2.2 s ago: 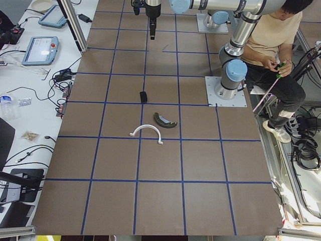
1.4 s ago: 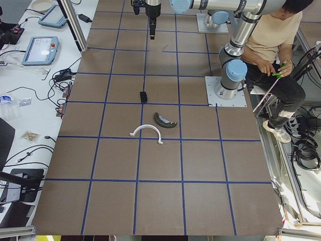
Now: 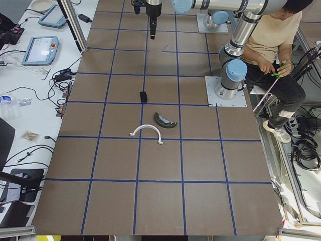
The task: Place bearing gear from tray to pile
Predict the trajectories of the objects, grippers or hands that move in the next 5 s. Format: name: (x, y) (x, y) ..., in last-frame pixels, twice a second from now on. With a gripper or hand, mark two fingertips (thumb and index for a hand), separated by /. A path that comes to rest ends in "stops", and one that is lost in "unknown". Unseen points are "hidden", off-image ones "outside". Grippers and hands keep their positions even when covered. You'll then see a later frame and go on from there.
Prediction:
hand on the left: (274, 69)/(273, 73) (276, 66)/(274, 70) (277, 64)/(275, 66) stops

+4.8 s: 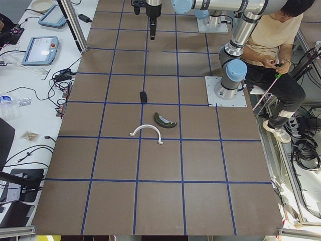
hand on the left: (277, 62)/(277, 67) (277, 63)/(275, 68) (276, 64)/(272, 69) (272, 68)/(272, 73) (275, 65)/(274, 72) (277, 62)/(275, 70) (280, 59)/(279, 67) (282, 57)/(283, 65) (284, 55)/(287, 62) stops
hand on the right: (279, 65)/(276, 70) (279, 66)/(275, 71) (278, 67)/(275, 72) (278, 68)/(276, 73) (278, 67)/(275, 72) (278, 66)/(274, 71) (275, 64)/(271, 69) (271, 62)/(267, 67) (267, 60)/(264, 64) stops
robot's right gripper: outside outside outside outside outside outside outside outside (148, 10)/(148, 9) (152, 28)/(152, 27) (155, 45)/(155, 44)

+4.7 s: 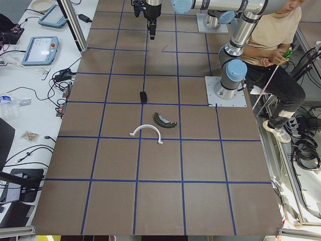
small black bearing gear: hidden hidden (156, 53) (155, 56) (155, 58) stops
hand on the left: (284, 53)/(287, 60) (285, 52)/(288, 60) (286, 53)/(289, 60) (287, 54)/(290, 61) (289, 56)/(292, 63) (285, 57)/(288, 63) (280, 57)/(282, 62) (278, 57)/(279, 61) (278, 54)/(279, 59) stops
hand on the right: (266, 59)/(262, 64) (266, 59)/(263, 64) (267, 61)/(263, 65) (268, 63)/(264, 68) (269, 66)/(264, 71) (268, 72)/(265, 79) (268, 79)/(267, 86) (268, 83)/(267, 90) (268, 82)/(266, 89) (268, 82)/(266, 88) (269, 82)/(269, 89)
robot's left gripper: (153, 40)/(153, 30) (152, 40)/(153, 30) (153, 40)/(153, 30) (153, 40)/(153, 30) (153, 41)/(153, 31) (155, 48)/(155, 38) (157, 58)/(156, 49) (156, 61)/(155, 52) (156, 62)/(155, 54) (156, 63)/(156, 57) (155, 60)/(155, 59)
robot's right gripper: (152, 34)/(153, 33) (156, 49)/(156, 48) (157, 57)/(157, 56) (157, 59)/(157, 58) (155, 54)/(155, 48) (151, 29)/(150, 22) (149, 4)/outside outside outside outside outside

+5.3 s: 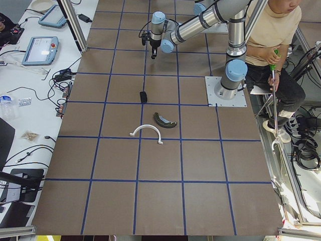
small black bearing gear: (153, 58) (155, 74) (158, 90) (159, 98) stops
hand on the left: (278, 52)/(279, 58) (283, 40)/(285, 44) (288, 27)/(291, 30) (282, 33)/(284, 36) (268, 56)/(267, 61) (261, 64)/(259, 71) (260, 65)/(258, 72) (259, 65)/(258, 72) (260, 65)/(259, 72) (262, 65)/(261, 72) outside
hand on the right: (270, 81)/(271, 89) (270, 82)/(270, 88) (270, 82)/(269, 87) (279, 66)/(279, 69) (294, 36)/(297, 34) (300, 20)/(304, 16) (300, 12)/(304, 8) (300, 6)/(304, 1) (298, 5)/(302, 1) (298, 4)/(302, 1) outside
robot's left gripper: (153, 59)/(153, 58) (151, 78)/(151, 77) (158, 97)/(158, 96) (159, 100)/(159, 97) (159, 100)/(158, 91) (154, 86)/(153, 76) (153, 61)/(152, 51) (156, 45)/(156, 35) stops
robot's right gripper: outside outside outside outside outside outside outside outside (153, 13)/(153, 11) (154, 32)/(154, 31) (156, 50)/(156, 48)

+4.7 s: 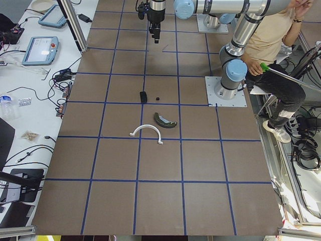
small black bearing gear: hidden hidden (157, 56) (157, 57) (157, 59) (157, 59) (157, 59) (157, 60) (157, 60) (156, 59) (155, 71)
hand on the left: (262, 66)/(262, 72) outside outside outside (320, 71)/(320, 77) (318, 71)/(318, 76) (314, 71)/(316, 75) (313, 72)/(315, 76) (312, 70)/(314, 74) (310, 66)/(313, 70) (308, 64)/(311, 67)
robot's left gripper: (157, 44)/(156, 34) (156, 44)/(156, 34) (156, 45)/(156, 35) (160, 52)/(160, 42) (165, 67)/(165, 58) (162, 65)/(161, 56) (159, 60)/(157, 52) (158, 62)/(157, 53) (157, 62)/(157, 56) (157, 61)/(156, 59) (153, 59)/(153, 57)
robot's right gripper: (154, 39)/(155, 37) (157, 53)/(157, 51) (158, 58)/(158, 56) (155, 57)/(158, 52) (154, 42)/(156, 36) (153, 18)/(154, 11) outside outside outside stops

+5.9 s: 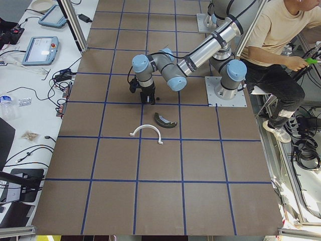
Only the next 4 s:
hand on the left: (305, 60)/(308, 64) (313, 55)/(314, 59) (320, 49)/(320, 54) outside outside outside outside outside outside
robot's left gripper: (153, 104)/(154, 101) (157, 105)/(157, 102) (158, 105)/(158, 102) (157, 104)/(157, 101) (154, 105)/(154, 93) (148, 75)/(149, 64) (152, 43)/(152, 33) (147, 40)/(148, 30) (146, 39)/(147, 29)

